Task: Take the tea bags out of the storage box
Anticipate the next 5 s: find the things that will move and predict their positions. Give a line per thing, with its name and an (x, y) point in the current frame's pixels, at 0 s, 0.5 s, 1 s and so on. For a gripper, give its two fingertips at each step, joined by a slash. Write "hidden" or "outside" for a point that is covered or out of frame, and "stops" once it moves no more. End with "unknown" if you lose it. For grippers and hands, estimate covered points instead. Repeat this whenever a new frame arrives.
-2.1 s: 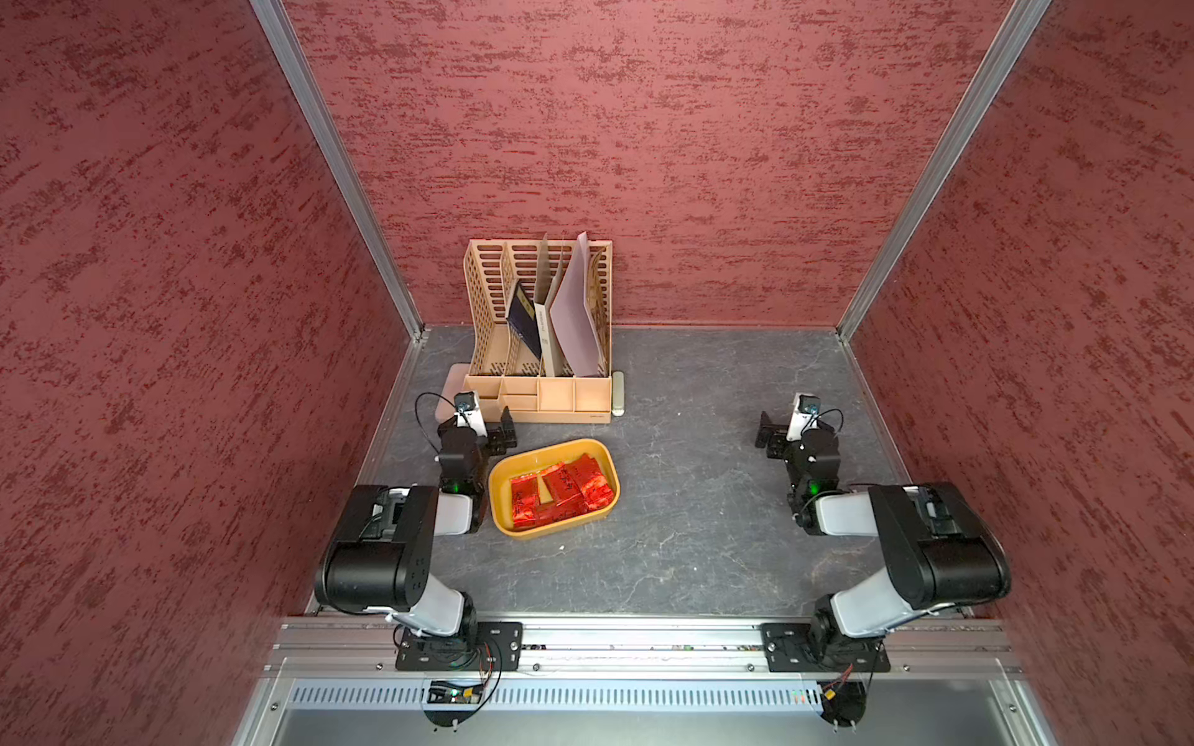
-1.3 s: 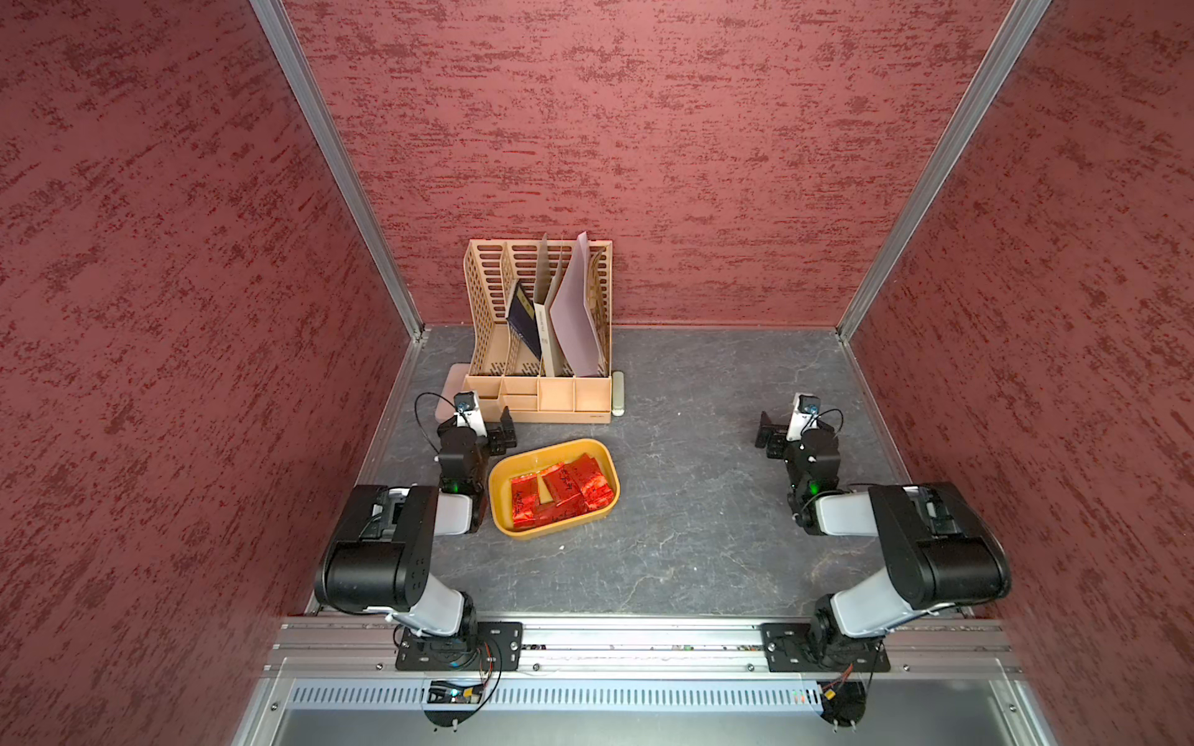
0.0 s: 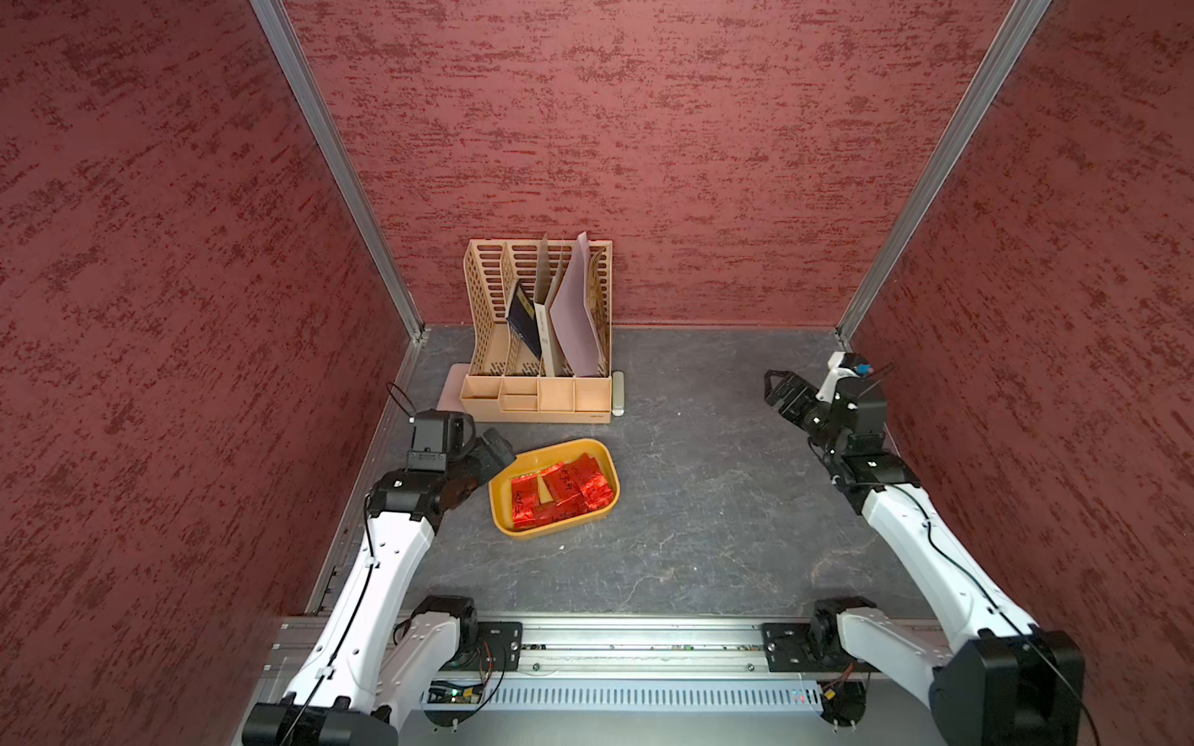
yellow storage box: (554, 487) (555, 487) (558, 481) (558, 459) stops
red tea bag: (588, 477) (588, 477) (589, 469) (580, 448) (584, 458) (578, 456) (575, 447) (586, 424) (649, 419) (637, 430) (638, 433)
red tea bag: (562, 487) (562, 486) (563, 479) (555, 457) stops
red tea bag: (526, 498) (526, 498) (527, 490) (524, 469) (524, 469) (521, 468) stops
red tea bag: (593, 487) (594, 486) (595, 478) (587, 456) (591, 467) (588, 466) stops
red tea bag: (556, 511) (557, 511) (559, 503) (554, 480) (553, 487) stops
left gripper: (493, 472)/(515, 453) (496, 507)/(515, 493) (497, 498)/(507, 493) (498, 477)/(507, 474) (495, 475)/(504, 473) (492, 474)/(501, 472) stops
right gripper: (767, 373)/(767, 397) (710, 410)/(721, 432) (701, 414)/(713, 437) (657, 420)/(672, 440) (580, 439)/(592, 450) (581, 452)/(587, 459) (581, 446)/(585, 452) (594, 426)/(598, 431) (657, 419)/(660, 425) (643, 428)/(645, 433) (638, 425)/(647, 431)

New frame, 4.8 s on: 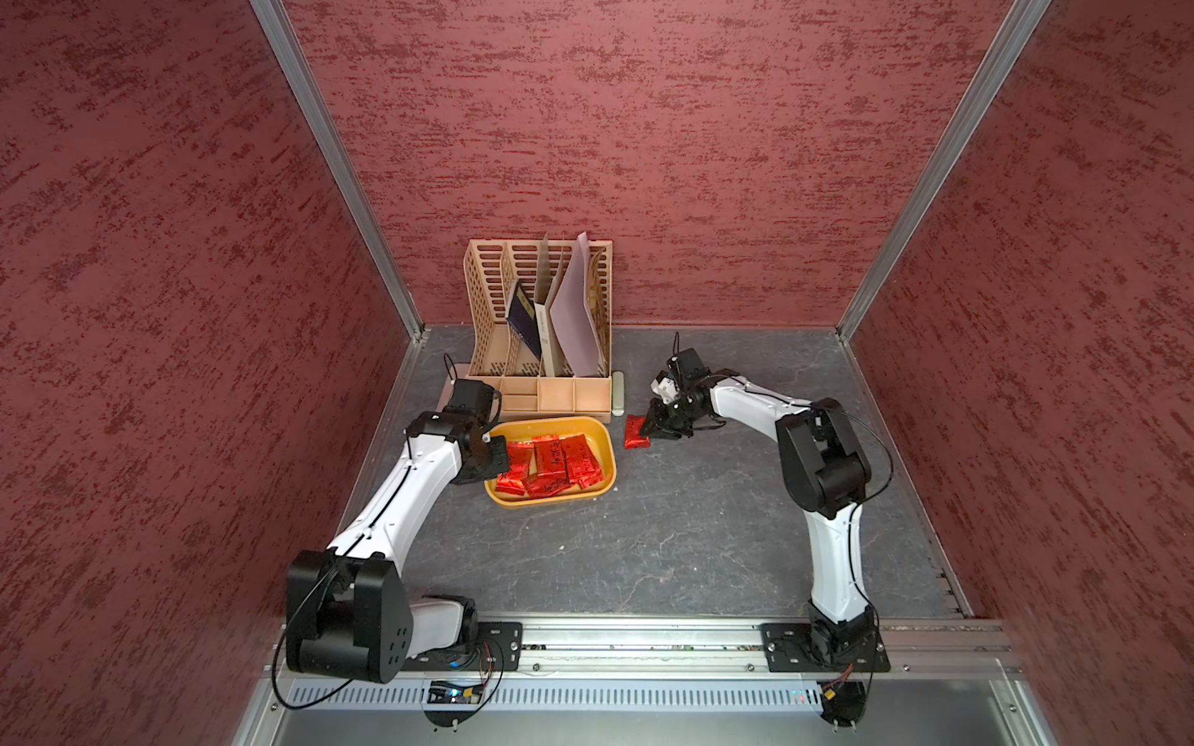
red tea bag: (550, 459) (550, 459) (550, 459) (550, 459) (551, 459) (552, 460) (551, 462) (547, 463) (561, 445) (633, 417) (675, 429)
right gripper: (640, 431)/(645, 436) (635, 415)/(650, 422) (622, 421)/(636, 430) (622, 416)/(634, 427) (613, 393)/(623, 402) (565, 434)/(581, 442) (551, 448)/(567, 455) (553, 452)/(559, 458) (568, 436)/(572, 442) (641, 409)/(645, 415) (683, 423)/(687, 429)

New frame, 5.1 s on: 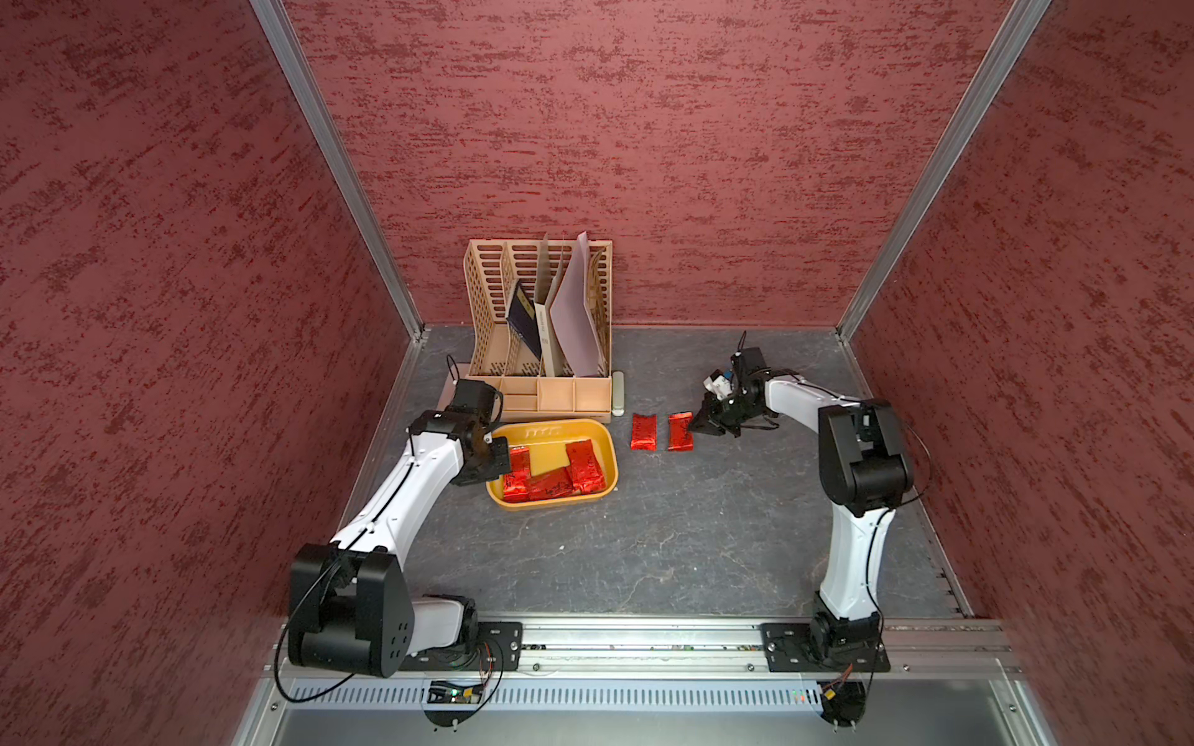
red tea bag: (517, 472) (517, 472) (517, 472) (517, 472) (517, 472) (517, 472) (515, 473) (514, 472) (561, 431) (665, 416) (713, 426)
right gripper: (688, 425)/(692, 431) (688, 427)/(692, 431) (687, 427)/(696, 435) (687, 405)/(701, 414) (543, 449)/(560, 456) (520, 458)/(535, 465) (519, 463)/(532, 469) (520, 464)/(526, 469) (570, 422)/(574, 427) (674, 405)/(678, 411) (722, 414)/(726, 420)

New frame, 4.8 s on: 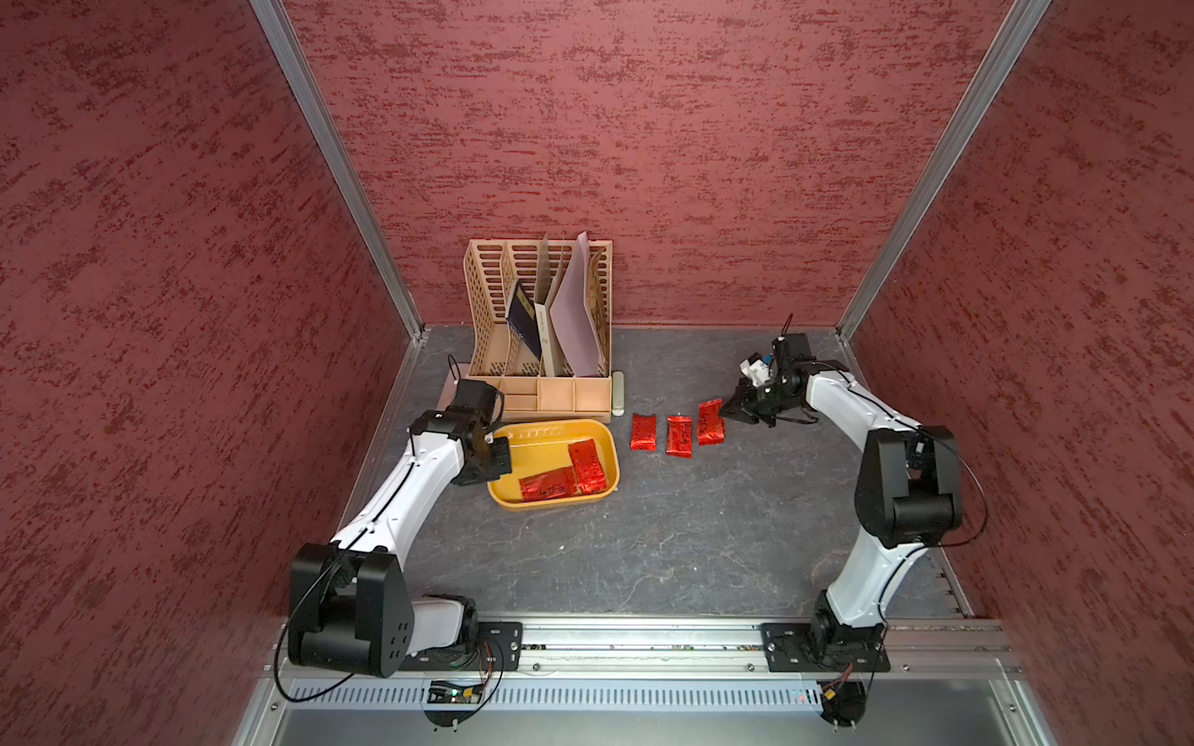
right gripper: (720, 410)/(724, 416) (727, 422)/(731, 428) (728, 427)/(733, 433) (727, 427)/(734, 433) (726, 427)/(735, 435) (727, 429)/(735, 435) (728, 427)/(735, 433) (728, 427)/(737, 434) (674, 422)/(687, 430) (605, 429)/(621, 436) (578, 455)/(593, 464)

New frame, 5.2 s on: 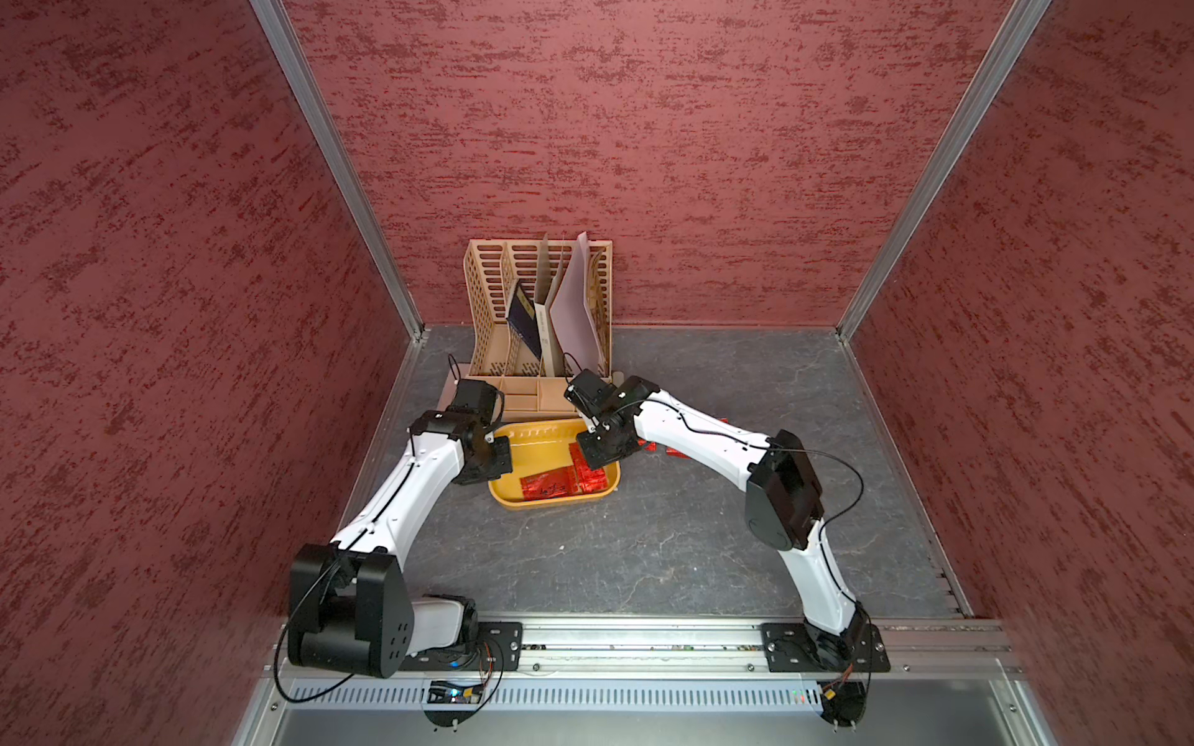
red tea bag: (588, 466) (576, 468) (562, 466) (559, 463) (567, 453) (638, 466) (639, 478) stops
right gripper: (580, 457)/(593, 468) (569, 464)/(576, 474) (560, 464)/(565, 472) (562, 461)/(567, 468) (573, 453)/(578, 460) (644, 463)/(647, 468) (645, 476)/(649, 481) (645, 481)/(649, 486) (646, 484)/(652, 490) (651, 475)/(662, 485) (645, 472)/(658, 481)

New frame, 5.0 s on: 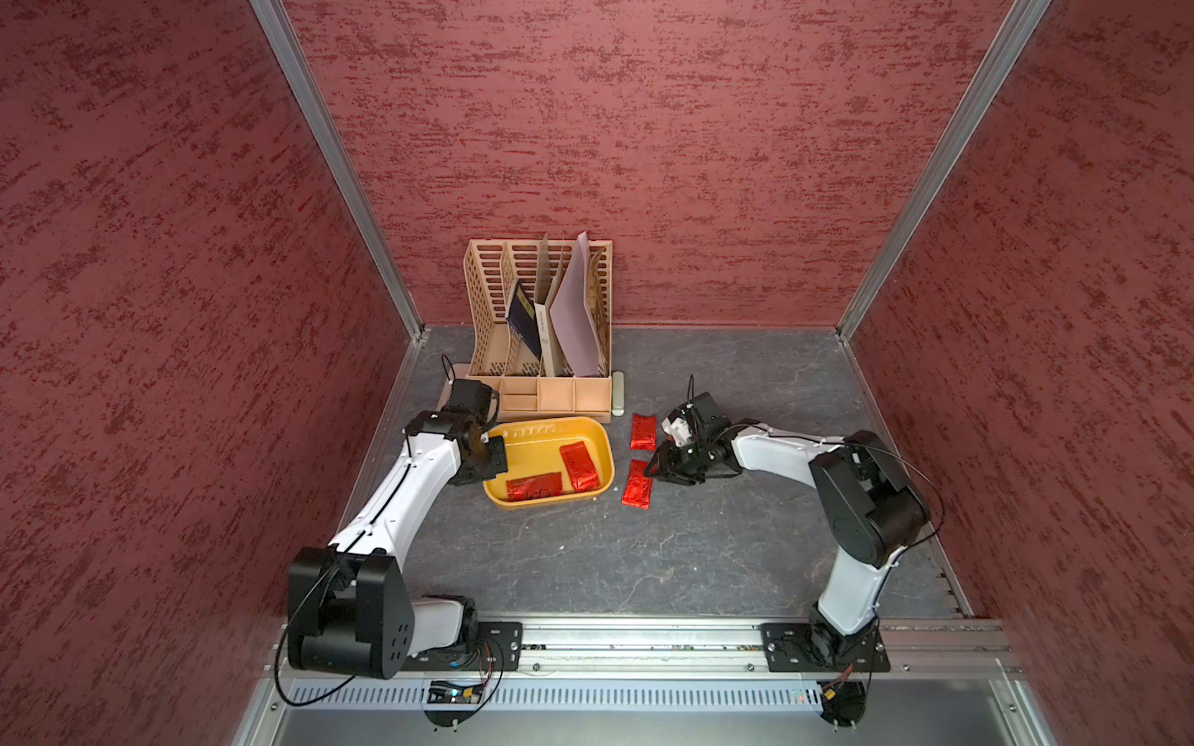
red tea bag: (580, 466) (580, 466) (580, 466) (580, 466) (582, 470) (570, 472) (571, 470) (573, 474) (570, 474) (551, 473) (545, 472)
right gripper: (645, 472)/(659, 481) (640, 468)/(655, 478) (637, 434)/(653, 444) (576, 448)/(593, 457) (569, 456)/(582, 468) (553, 471)/(563, 480) (553, 462)/(563, 472) (560, 472)/(571, 483) (560, 474)/(568, 483) (552, 473)/(558, 481) (552, 472)/(558, 477)

